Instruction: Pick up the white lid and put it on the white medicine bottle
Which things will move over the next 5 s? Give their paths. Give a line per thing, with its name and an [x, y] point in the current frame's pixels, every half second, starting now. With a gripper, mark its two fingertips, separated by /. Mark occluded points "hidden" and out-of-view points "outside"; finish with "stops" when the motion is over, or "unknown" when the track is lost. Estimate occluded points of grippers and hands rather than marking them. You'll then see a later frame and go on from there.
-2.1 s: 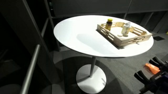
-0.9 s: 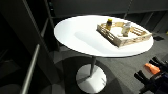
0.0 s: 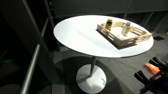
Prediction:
white medicine bottle: [126, 29] [126, 29] [126, 29] [126, 29] [126, 29] [126, 29] [126, 29] [124, 28] [122, 28] stops
gripper: outside outside/[160, 0] outside/[156, 3] [152, 13]/[141, 14] [144, 24]/[133, 24] [136, 28]/[126, 28] [131, 29]/[121, 29] [128, 31]/[118, 31] [126, 33]/[117, 33] [125, 34]/[116, 35] [123, 35]/[116, 35]

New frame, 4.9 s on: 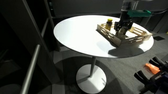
white lid: [120, 36] [120, 36] [121, 31] [123, 23] [127, 18] [129, 19] [129, 20] [128, 20] [126, 20] [125, 21] [124, 21]
gripper: [124, 35]/[116, 35] [122, 35]/[117, 36] [122, 32]/[117, 32] [124, 22]/[120, 22] [129, 18]/[124, 18] [132, 20]/[127, 20] [131, 21]/[127, 20] [130, 20]/[126, 20] [128, 21]/[124, 21] [127, 21]/[122, 21] [126, 22]/[122, 22]

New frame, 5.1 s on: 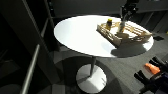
gripper: [126, 22]/[122, 22] [128, 22]/[121, 22] [130, 19]/[121, 19] [134, 17]/[124, 17] [135, 17]/[125, 18] [135, 18]/[125, 18] [134, 18]/[124, 19] [134, 19]/[124, 20] [134, 20]/[124, 20] stops

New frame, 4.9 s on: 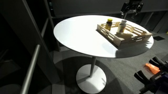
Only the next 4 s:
gripper: [132, 18]/[123, 19] [133, 20]/[123, 21] [133, 20]/[123, 21] [133, 20]/[123, 21] [133, 21]/[123, 21] [134, 17]/[124, 17] [145, 12]/[135, 12] [165, 4]/[153, 4] [166, 4]/[154, 5]

